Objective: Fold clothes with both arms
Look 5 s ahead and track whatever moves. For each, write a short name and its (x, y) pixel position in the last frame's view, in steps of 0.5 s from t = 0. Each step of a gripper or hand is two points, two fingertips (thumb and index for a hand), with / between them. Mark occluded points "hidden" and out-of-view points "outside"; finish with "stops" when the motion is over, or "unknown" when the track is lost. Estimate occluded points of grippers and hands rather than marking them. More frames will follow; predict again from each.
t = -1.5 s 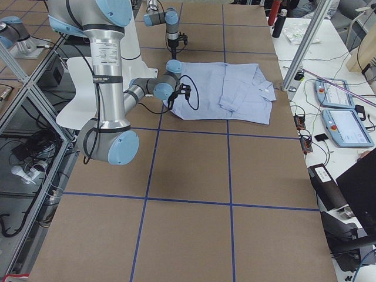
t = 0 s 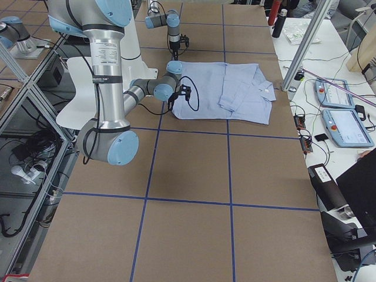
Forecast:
light blue shirt: (222, 92) (222, 91) (222, 91) (220, 91) (215, 89) (212, 88) (214, 88) (215, 88) (218, 88) (225, 88) (228, 88)
human hand: (363, 157)/(360, 155) outside outside outside outside (369, 152)/(367, 150) (368, 151)/(365, 149) (367, 149)/(363, 147) (366, 150)/(361, 147) (365, 151)/(360, 149) (363, 153)/(358, 151)
robot's left gripper: (176, 62)/(176, 64) (176, 63)/(176, 63) (178, 62)/(178, 62) (177, 58)/(177, 58) (172, 55)/(172, 55) (161, 50)/(161, 51) (168, 50)/(168, 50) (189, 53)/(189, 54) (201, 48)/(201, 48) (221, 46)/(221, 46) (233, 49)/(233, 49)
robot's right gripper: (170, 110)/(170, 110) (170, 110)/(170, 110) (170, 110)/(170, 110) (170, 106)/(170, 107) (163, 97)/(163, 98) (154, 92)/(154, 92) (165, 95)/(165, 95) (187, 93)/(187, 94) (200, 93)/(200, 94) (226, 93)/(226, 94) (240, 94)/(240, 94)

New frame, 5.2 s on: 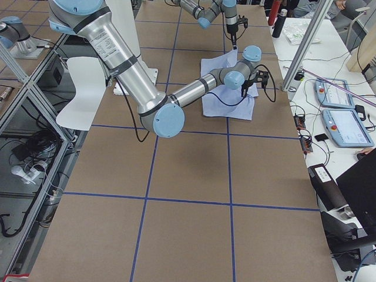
robot's left gripper: (235, 49)/(235, 49) (236, 51)/(236, 51) (238, 54)/(238, 54) stops
robot's right gripper: (243, 96)/(242, 96) (244, 98)/(243, 98) (246, 100)/(246, 100) (248, 104)/(248, 105) (248, 100)/(247, 110) (238, 97)/(237, 110) (221, 101)/(220, 113) (214, 104)/(213, 116) (212, 107)/(211, 117) (210, 109)/(209, 117) (209, 110)/(208, 116)

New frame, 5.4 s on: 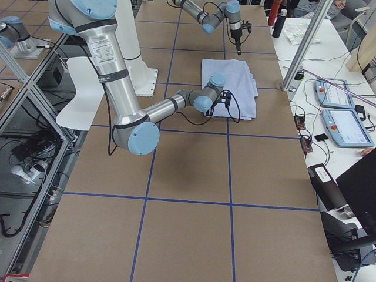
light blue shirt: (229, 89) (229, 89) (229, 89) (229, 89) (223, 93) (217, 98) (207, 102) (193, 105) (178, 109) (170, 111) (170, 111)
robot's left gripper: (239, 49)/(239, 55) (239, 49)/(239, 55) (239, 49)/(239, 55) (239, 49)/(239, 55) (239, 49)/(239, 55) (239, 49)/(239, 55) (238, 48)/(239, 54) (238, 48)/(239, 54) (238, 48)/(238, 54) (231, 50)/(231, 55) (210, 60)/(210, 64)
robot's right gripper: (207, 109)/(207, 115) (207, 110)/(206, 116) (208, 112)/(208, 117) (210, 114)/(209, 116) (208, 113)/(208, 113) (192, 113)/(192, 113) (170, 113)/(170, 113) (140, 113)/(140, 113) (126, 109)/(126, 109) (146, 101)/(143, 110) (185, 84)/(181, 98)

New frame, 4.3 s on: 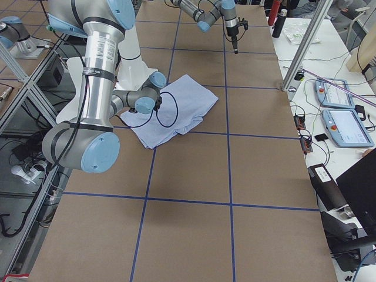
light blue shirt: (170, 111) (170, 111) (170, 111) (170, 111) (170, 111) (171, 110) (171, 110) (177, 107) (191, 102) (201, 98) (208, 95)
robot's left gripper: (236, 48)/(237, 54) (221, 54)/(220, 59) (196, 67)/(197, 71) (183, 74)/(184, 78) (182, 75)/(183, 79) (183, 76)/(184, 80) (185, 77)/(185, 78) (193, 74)/(193, 74) (211, 72)/(211, 72) (228, 73)/(228, 73) (240, 75)/(240, 75)
robot's right gripper: (130, 107)/(129, 112) (170, 90)/(166, 103) (196, 81)/(192, 95) (200, 78)/(196, 93) (201, 78)/(197, 92) (201, 78)/(197, 93) (201, 79)/(197, 93) (202, 80)/(198, 94) stops

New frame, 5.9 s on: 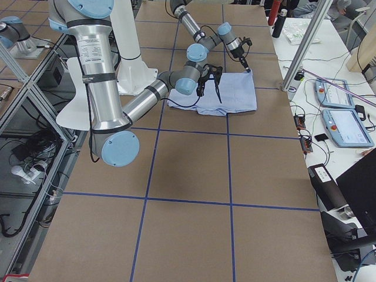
robot's left gripper: (249, 71)/(249, 72) (248, 64)/(249, 67) (242, 59)/(243, 61) (238, 58)/(238, 59) (238, 58)/(238, 59) (237, 58)/(238, 59) (237, 58)/(237, 59) (223, 58)/(224, 59) (198, 62)/(201, 62) (180, 70)/(184, 72) (177, 72)/(180, 75)
robot's right gripper: (206, 80)/(203, 94) (214, 84)/(213, 97) (215, 92)/(215, 104) (207, 96)/(207, 107) (206, 103)/(206, 114) (209, 108)/(208, 119) (207, 103)/(207, 114) (201, 92)/(201, 103) (193, 85)/(192, 97) (189, 83)/(189, 96) (189, 83)/(188, 95)

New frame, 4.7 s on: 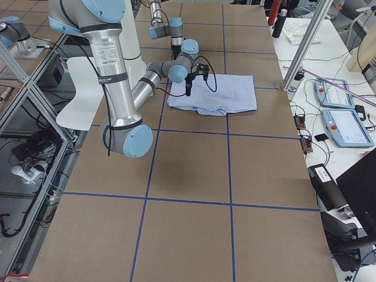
robot's right gripper: (189, 83)/(188, 95) (189, 83)/(188, 95) (189, 83)/(188, 95) (189, 83)/(188, 95) (189, 83)/(188, 95) (187, 84)/(186, 96) (181, 84)/(177, 95) (181, 87)/(174, 96) (181, 92)/(173, 101) (176, 97)/(168, 105) (174, 98)/(167, 105)

